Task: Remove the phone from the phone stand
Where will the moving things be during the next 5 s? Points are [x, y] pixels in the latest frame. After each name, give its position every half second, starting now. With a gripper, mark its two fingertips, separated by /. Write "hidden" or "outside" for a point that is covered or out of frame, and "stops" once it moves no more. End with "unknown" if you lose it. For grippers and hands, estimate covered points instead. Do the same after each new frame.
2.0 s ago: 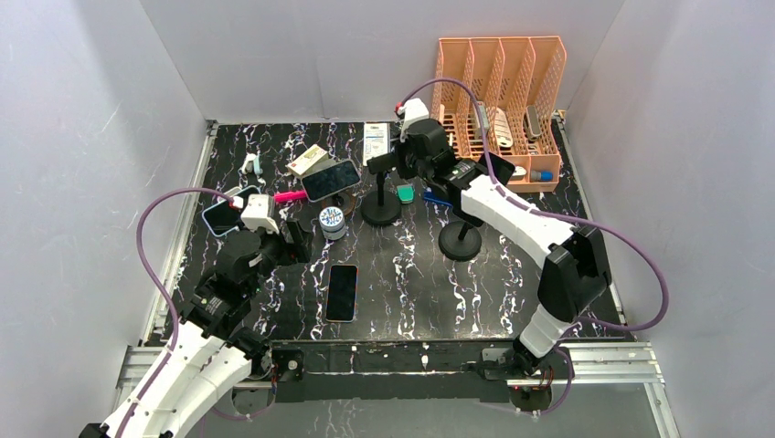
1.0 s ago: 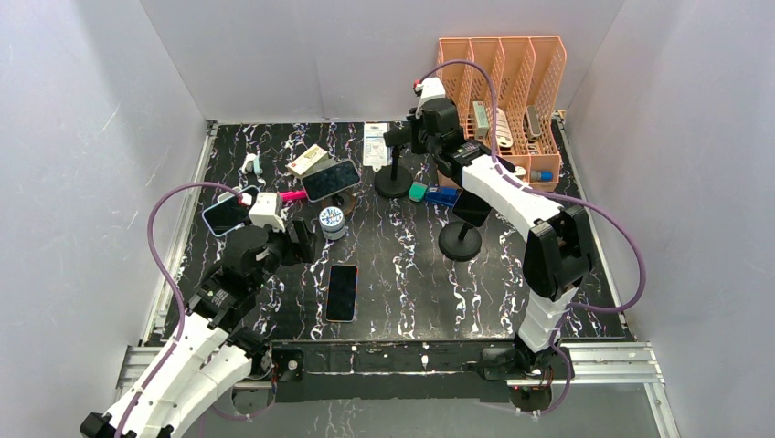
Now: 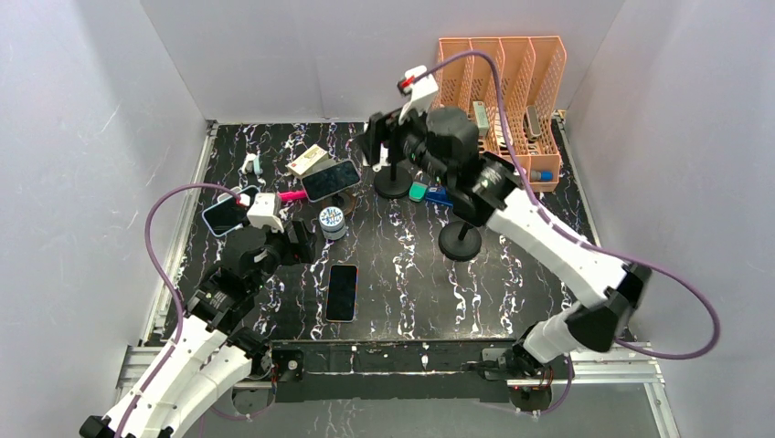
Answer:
black phone with purple edge: [483, 186] [483, 186] [483, 186] [483, 186] [483, 186] [483, 186] [484, 187] [479, 189] [437, 201] [398, 216] [392, 218]
black round-base phone stand: [466, 225] [466, 225] [466, 225] [466, 225] [466, 225] [466, 225] [466, 225] [459, 227] [420, 239] [388, 251] [385, 252]
robot's left gripper: [285, 232]/[316, 233] [282, 231]/[314, 232] [332, 213]/[357, 222] [421, 193]/[434, 205] [446, 196]/[457, 205] [464, 202]/[472, 211] [472, 205]/[475, 209] [472, 210]/[473, 211] [430, 222]/[432, 223] [395, 237]/[396, 238] [391, 240]/[392, 241]
robot's right gripper: [357, 135]/[387, 122] [395, 202]/[422, 185] [445, 232]/[468, 210] [440, 242]/[461, 216] [440, 242]/[459, 216] [445, 242]/[463, 216] [446, 241]/[465, 216] [447, 241]/[466, 216] [431, 232]/[452, 209] [415, 209]/[444, 193] [410, 219]/[439, 208]

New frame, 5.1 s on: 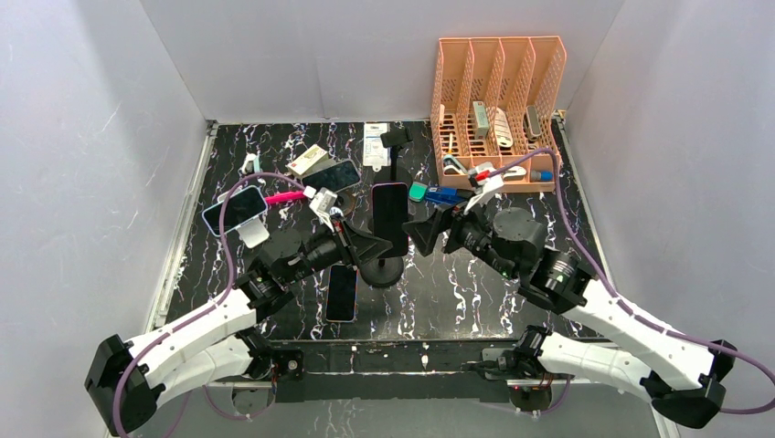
robot's left gripper: [389, 241]/[391, 242] [381, 246]/[386, 248] [373, 250]/[387, 255] [340, 233]/[363, 240] [300, 217]/[328, 215] [308, 208]/[337, 209] [362, 196]/[387, 210] [385, 195]/[404, 205] [378, 181]/[390, 185] [381, 188]/[390, 191] [372, 187]/[387, 193]
robot's right gripper: [404, 223]/[432, 211] [392, 230]/[416, 220] [393, 231]/[420, 219] [427, 221]/[458, 211] [425, 204]/[462, 198] [417, 189]/[452, 172] [418, 229]/[446, 207] [411, 247]/[435, 225] [406, 247]/[429, 226] [404, 233]/[433, 216] [401, 226]/[431, 210]

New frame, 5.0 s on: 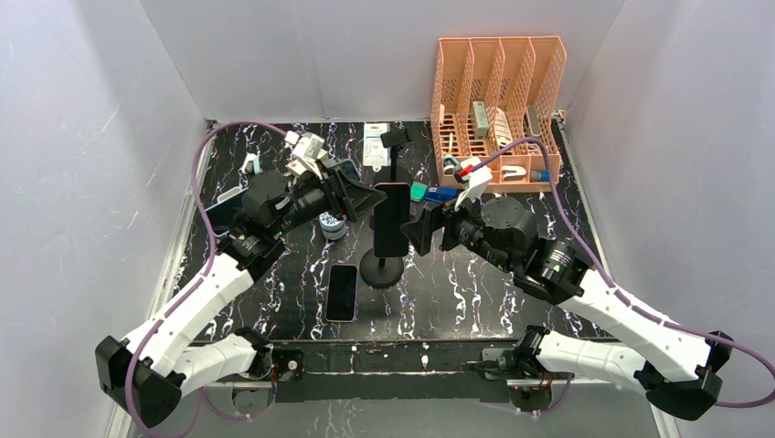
robot's left gripper: [368, 186]/[385, 192] [332, 202]/[356, 210] [329, 206]/[352, 218] [330, 209]/[353, 220] [332, 210]/[354, 222] [332, 211]/[354, 224] [330, 210]/[352, 225] [333, 212]/[354, 229] [355, 223]/[371, 241] [367, 210]/[380, 229] [373, 212]/[384, 226]
robot's right gripper: [402, 224]/[434, 209] [407, 211]/[441, 202] [394, 186]/[430, 179] [387, 197]/[426, 191] [376, 202]/[416, 194] [370, 205]/[410, 196] [366, 204]/[406, 195] [369, 203]/[403, 196] stops

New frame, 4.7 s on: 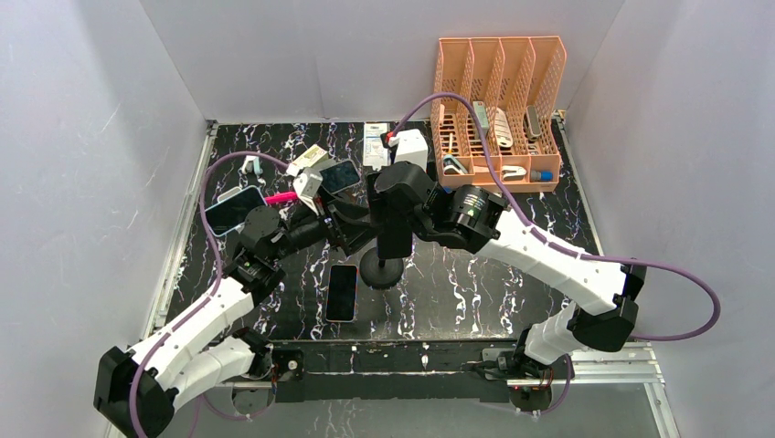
robot's left gripper: [370, 209]/[383, 226] [376, 215]/[383, 224] [376, 221]/[378, 225] [374, 221]/[376, 224] [375, 221]/[376, 224] [376, 224]/[377, 227] [374, 223]/[375, 226] [370, 213]/[373, 216] [371, 213]/[373, 216] [369, 215]/[378, 223] [376, 213]/[385, 221]

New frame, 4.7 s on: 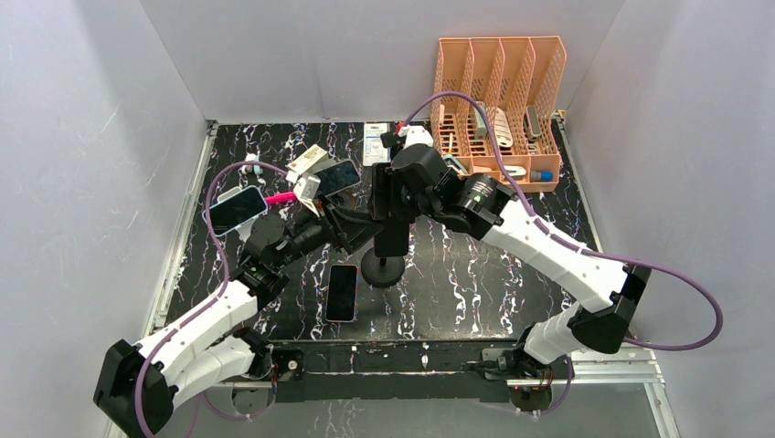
robot's left gripper: [372, 215]/[382, 224] [381, 215]/[385, 218] [381, 215]/[385, 218] [379, 211]/[382, 213] [376, 206]/[379, 207] [377, 207]/[381, 208] [377, 206]/[381, 207] [370, 206]/[381, 208] [364, 198]/[381, 204] [376, 210]/[385, 214] [380, 211]/[385, 213]
robot's right gripper: [371, 204]/[401, 200] [368, 204]/[398, 200] [367, 203]/[404, 197] [397, 222]/[431, 212] [384, 243]/[417, 227] [371, 232]/[407, 217] [369, 231]/[402, 217] [371, 230]/[401, 218] [375, 235]/[404, 222] stops

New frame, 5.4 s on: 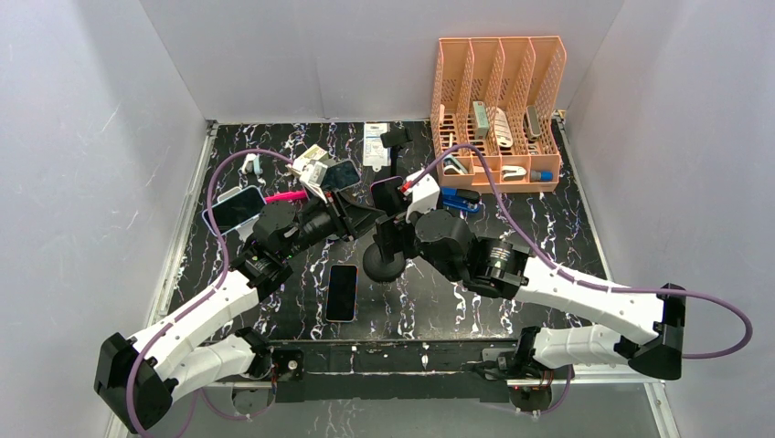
black phone with purple edge: [392, 212] [391, 211] [396, 213] [397, 214] [398, 214] [397, 213] [396, 215] [394, 218] [391, 215] [384, 192] [377, 168]
robot's left gripper: [381, 210]/[386, 212] [381, 210]/[385, 212] [376, 210]/[387, 217] [380, 215]/[386, 219] [382, 217]/[388, 221] [378, 218]/[381, 220] [377, 215]/[379, 217] [374, 212]/[379, 215] [353, 203]/[367, 207] [325, 177]/[340, 174] [341, 167]/[355, 171]
robot's right gripper: [375, 235]/[409, 217] [377, 232]/[406, 219] [381, 234]/[410, 221] [382, 236]/[411, 222] [383, 236]/[412, 223] [383, 235]/[411, 223] [385, 241]/[410, 229] [380, 253]/[400, 237] [382, 249]/[400, 230] [372, 225]/[393, 204] [359, 198]/[384, 178]

